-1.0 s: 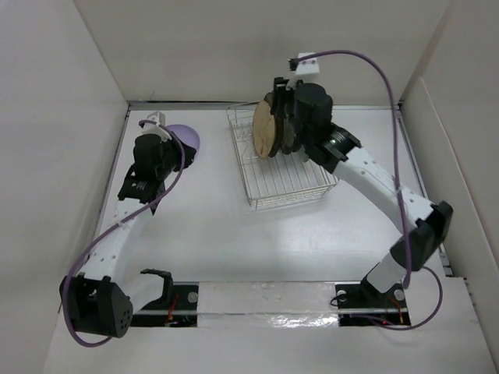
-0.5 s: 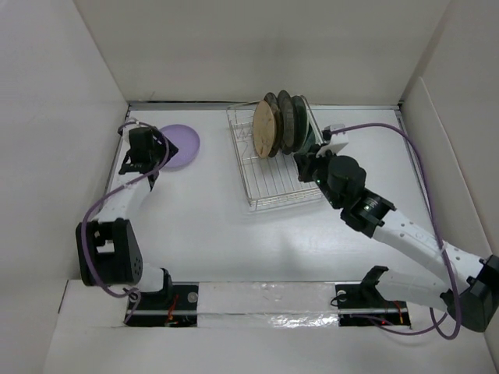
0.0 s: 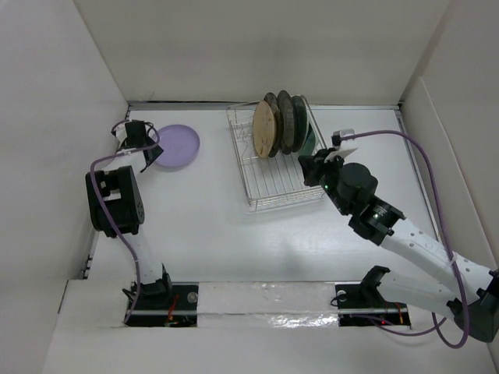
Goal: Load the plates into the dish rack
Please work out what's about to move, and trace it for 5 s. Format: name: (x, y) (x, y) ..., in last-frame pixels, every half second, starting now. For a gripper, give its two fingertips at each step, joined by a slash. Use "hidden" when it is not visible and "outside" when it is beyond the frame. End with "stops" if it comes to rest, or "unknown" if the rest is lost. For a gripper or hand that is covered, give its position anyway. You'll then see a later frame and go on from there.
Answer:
purple plate: (177, 146) (177, 146) (187, 143) (214, 125) (223, 151) (233, 133) (252, 126) hidden hidden hidden (247, 132)
robot's left gripper: (145, 164)/(156, 154) (152, 161)/(157, 157) (163, 152)/(165, 150) (182, 134)/(184, 133) (191, 154)/(193, 153) (189, 160)/(210, 155) (209, 160)/(229, 161) (211, 162)/(232, 163) (204, 159)/(226, 159) (193, 157)/(216, 154) (189, 152)/(212, 151)
robot's right gripper: (300, 155)/(300, 155) (297, 157)/(297, 157) (281, 161)/(294, 158) (250, 135)/(270, 129) (239, 139)/(249, 137) (252, 124)/(253, 124) (278, 98)/(279, 98) (267, 107)/(268, 107) (258, 119)/(259, 119) (242, 116)/(268, 110) (338, 138)/(366, 144)

